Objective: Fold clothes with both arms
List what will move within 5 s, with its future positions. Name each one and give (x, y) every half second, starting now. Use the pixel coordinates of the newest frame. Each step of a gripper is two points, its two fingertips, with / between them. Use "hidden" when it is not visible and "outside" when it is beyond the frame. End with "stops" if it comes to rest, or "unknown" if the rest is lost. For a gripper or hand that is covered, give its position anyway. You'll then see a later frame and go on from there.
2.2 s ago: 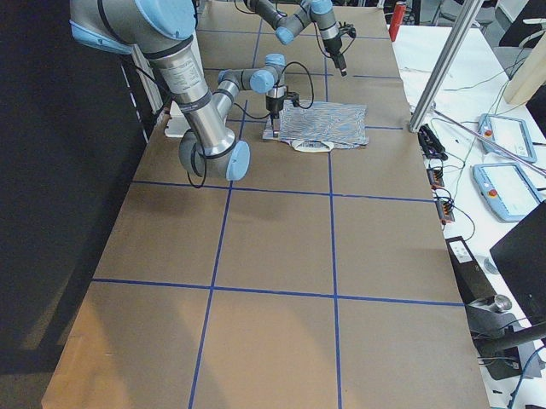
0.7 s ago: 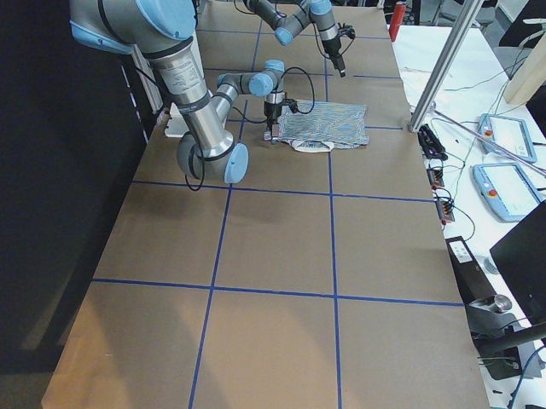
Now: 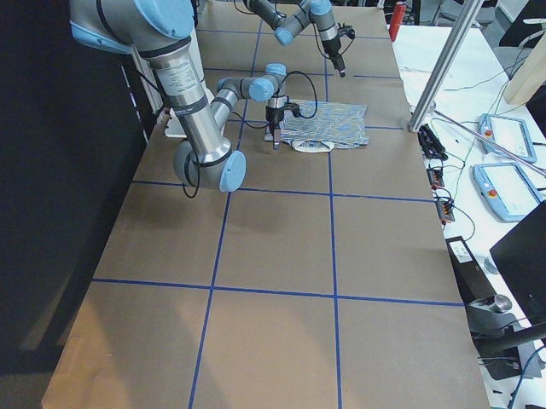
robot's left gripper: (338, 70)/(344, 78) (338, 70)/(344, 78) (338, 70)/(344, 78) (338, 70)/(344, 78) (338, 70)/(343, 78) (338, 70)/(343, 78) (338, 70)/(343, 78) (337, 71)/(342, 78) (335, 70)/(340, 77) (327, 60)/(330, 67) (326, 54)/(328, 62)
robot's right gripper: (273, 140)/(276, 149) (271, 148)/(275, 157) (289, 138)/(293, 148) (308, 128)/(313, 139) (310, 132)/(316, 142) (307, 135)/(312, 146) (309, 141)/(314, 152) (313, 156)/(319, 167) (329, 135)/(336, 146) (337, 126)/(345, 136) (331, 132)/(339, 141)

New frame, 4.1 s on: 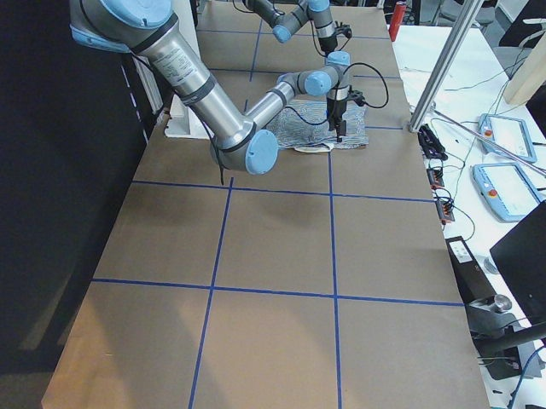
robot's left gripper: (333, 69)/(338, 76) (326, 57)/(329, 65) (326, 54)/(328, 62) (326, 54)/(328, 62) (326, 54)/(328, 62) (318, 55)/(321, 62) (287, 75)/(295, 82) (277, 89)/(286, 98) (278, 94)/(287, 104) (276, 96)/(285, 105) (277, 99)/(282, 105)
robot's right gripper: (333, 131)/(340, 141) (336, 126)/(344, 137) (331, 134)/(339, 143) (335, 144)/(343, 153) (350, 161)/(361, 172) (347, 139)/(357, 153) (327, 123)/(332, 139) (315, 118)/(318, 135) stops

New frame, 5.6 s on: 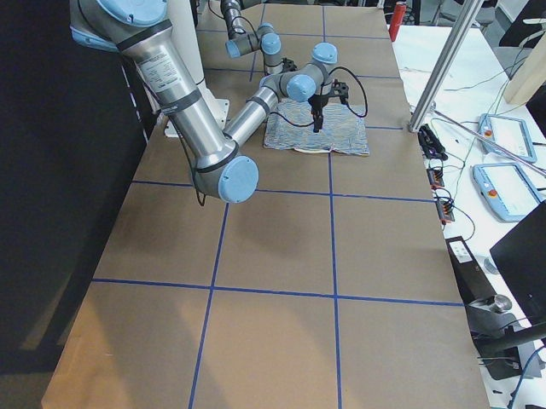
blue and white striped shirt: (317, 127) (317, 127) (317, 127) (317, 127) (317, 127) (317, 127) (317, 127) (317, 126) (313, 126) (300, 125) (293, 125)
robot's left gripper: (279, 102)/(279, 102) (278, 99)/(279, 99) (278, 98)/(279, 99) (278, 98)/(278, 99) (278, 98)/(278, 99) (278, 98)/(278, 99) (278, 99)/(279, 99) (278, 99)/(279, 99) (277, 97)/(277, 98) (258, 92)/(258, 92) (253, 92)/(253, 92)
robot's right gripper: (313, 115)/(316, 131) (301, 109)/(298, 125) (288, 115)/(278, 128) (287, 128)/(276, 139) (286, 133)/(275, 144) (285, 134)/(276, 144) (283, 137)/(279, 142) (282, 136)/(281, 136) (281, 132)/(280, 132) (263, 128)/(263, 128) (258, 125)/(258, 126)

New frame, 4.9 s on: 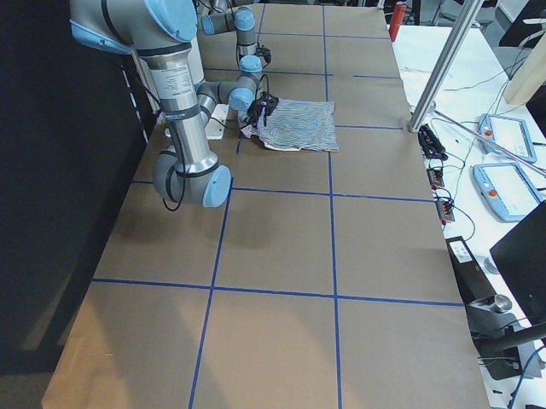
blue and white striped shirt: (291, 124) (299, 125) (307, 125) (317, 125) stops
robot's left gripper: (251, 92)/(251, 93) (267, 88)/(267, 88) (280, 91)/(280, 91) (314, 93)/(316, 93) (336, 85)/(344, 90) (333, 75)/(342, 80) (312, 93)/(324, 96) (303, 110)/(317, 113) (307, 117)/(322, 120) (313, 120)/(328, 122) (328, 119)/(342, 119)
robot's right gripper: (256, 127)/(255, 127) (274, 123)/(274, 123) (292, 125)/(291, 125) (326, 125)/(325, 126) (357, 131)/(354, 141) (362, 129)/(358, 144) (368, 133)/(367, 149) (374, 143)/(375, 160) (377, 149)/(379, 167) stops

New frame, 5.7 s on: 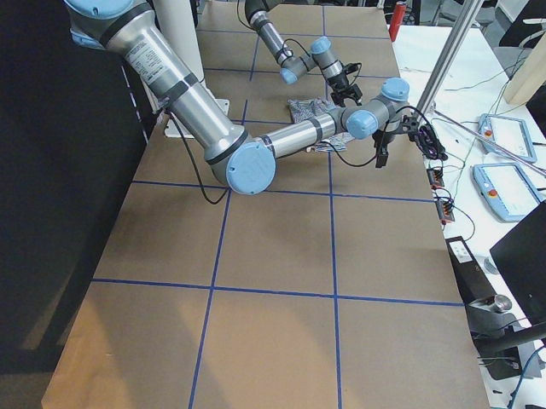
robot's left gripper: (347, 113)/(361, 109) (345, 108)/(356, 111) (338, 96)/(346, 102) (332, 94)/(338, 101) (325, 98)/(331, 104) (322, 97)/(327, 104) (320, 98)/(325, 105) (321, 103)/(322, 103) (325, 99)/(326, 100) (333, 93)/(333, 93) (332, 88)/(337, 94)

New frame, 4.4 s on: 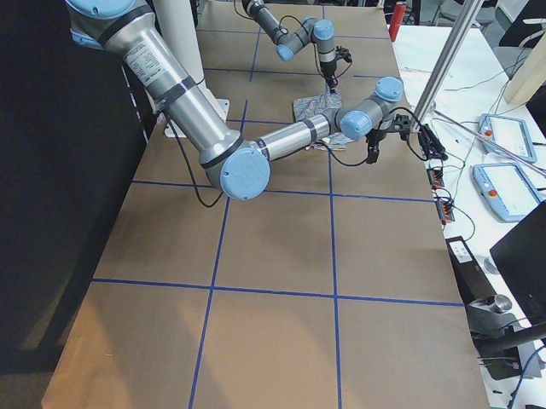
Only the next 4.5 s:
robot's left gripper: (332, 93)/(333, 93) (332, 89)/(336, 95) (338, 74)/(345, 83) (340, 39)/(342, 48) outside/(331, 7) outside outside outside outside/(305, 0) outside/(304, 2)
robot's right gripper: (368, 143)/(369, 163) (367, 145)/(368, 164) (370, 150)/(370, 170) (376, 177)/(379, 200) (360, 235)/(368, 262) (327, 263)/(333, 295) (300, 269)/(305, 301) (299, 269)/(303, 301) (302, 263)/(304, 294) (304, 261)/(305, 292)

